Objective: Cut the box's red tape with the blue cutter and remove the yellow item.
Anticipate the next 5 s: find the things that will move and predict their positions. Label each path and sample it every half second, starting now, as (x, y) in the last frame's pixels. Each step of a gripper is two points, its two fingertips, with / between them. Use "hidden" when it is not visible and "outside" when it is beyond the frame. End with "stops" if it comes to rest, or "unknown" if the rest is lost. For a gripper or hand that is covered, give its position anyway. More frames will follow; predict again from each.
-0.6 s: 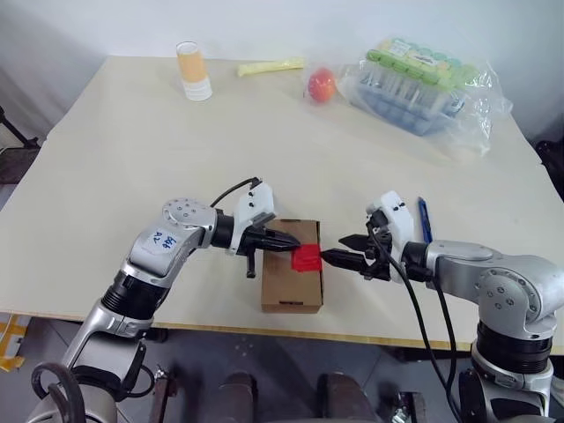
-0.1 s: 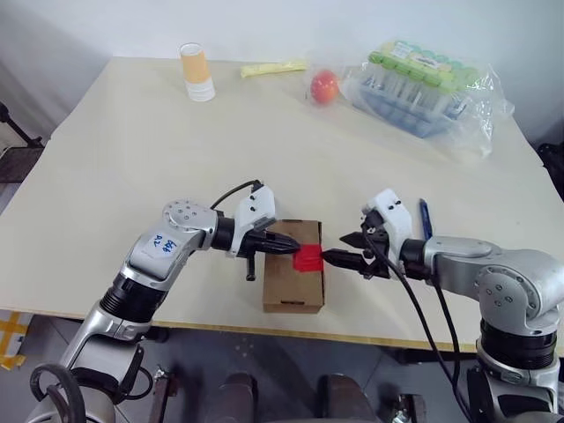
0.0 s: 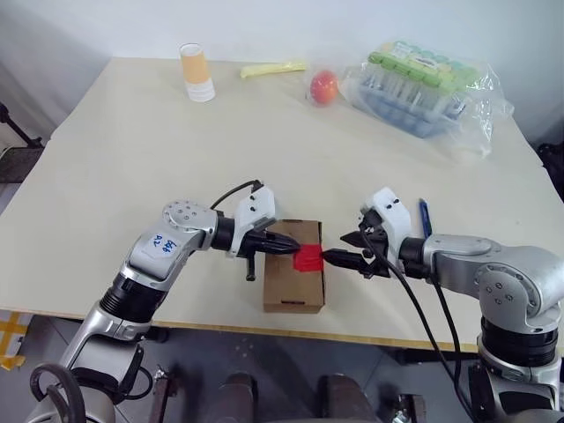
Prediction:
cardboard box with red tape: (293, 266) (296, 266) (299, 267) (301, 267) (300, 267) (300, 266) (331, 248) (364, 228) (364, 226) (354, 231) (349, 234)
left gripper: (300, 245)/(300, 249) (298, 247)/(297, 251) (295, 249)/(294, 253) (293, 251)/(292, 255) (291, 250)/(290, 254) (290, 249)/(289, 253) (309, 237)/(308, 241) (328, 222)/(327, 226) (335, 223)/(333, 227) (343, 225)/(338, 231) (331, 233)/(329, 238)
right gripper: (340, 238)/(322, 255) (343, 244)/(330, 255) (346, 249)/(339, 255) (341, 257)/(339, 259) (329, 257)/(328, 260) (317, 256)/(317, 261) (345, 233)/(344, 237) (373, 208)/(372, 211) (366, 206)/(365, 210) (348, 210)/(347, 214) (352, 212)/(350, 216)

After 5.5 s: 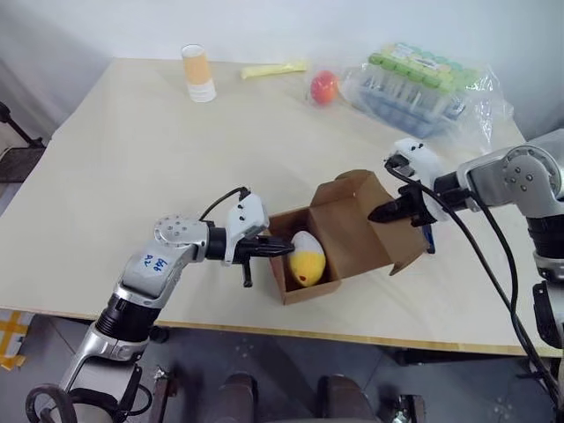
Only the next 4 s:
cardboard box with red tape: (344, 238) (331, 236) (319, 234) (321, 234) (326, 234) (347, 234) (379, 234) (383, 234) (388, 235)
yellow and white plush toy: (306, 259) (291, 255) (275, 249) (278, 249) (280, 249) (298, 222) (283, 152) (230, 181) (178, 210)
left gripper: (293, 245)/(294, 249) (251, 240)/(257, 257) (204, 232)/(216, 264) (232, 219)/(239, 256) (287, 207)/(284, 244) (298, 200)/(295, 221) (267, 140)/(272, 145) (195, 174)/(210, 186) (123, 207)/(147, 228)
right gripper: (370, 214)/(368, 219) (390, 192)/(384, 214) (418, 164)/(406, 208) (407, 195)/(396, 249) (414, 213)/(395, 267) (404, 216)/(383, 270) (389, 218)/(371, 271) (375, 220)/(363, 274) (360, 222)/(356, 278)

